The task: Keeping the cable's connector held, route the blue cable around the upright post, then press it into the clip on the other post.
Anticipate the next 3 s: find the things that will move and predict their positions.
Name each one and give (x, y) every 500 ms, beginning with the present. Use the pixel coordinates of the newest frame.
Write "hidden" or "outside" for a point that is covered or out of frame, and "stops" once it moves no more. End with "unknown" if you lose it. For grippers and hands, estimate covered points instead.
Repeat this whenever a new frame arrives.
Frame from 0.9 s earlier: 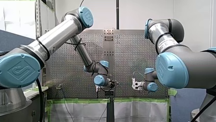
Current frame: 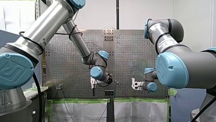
robot's left gripper: (111, 80) (103, 75) (97, 73) (93, 70) stops

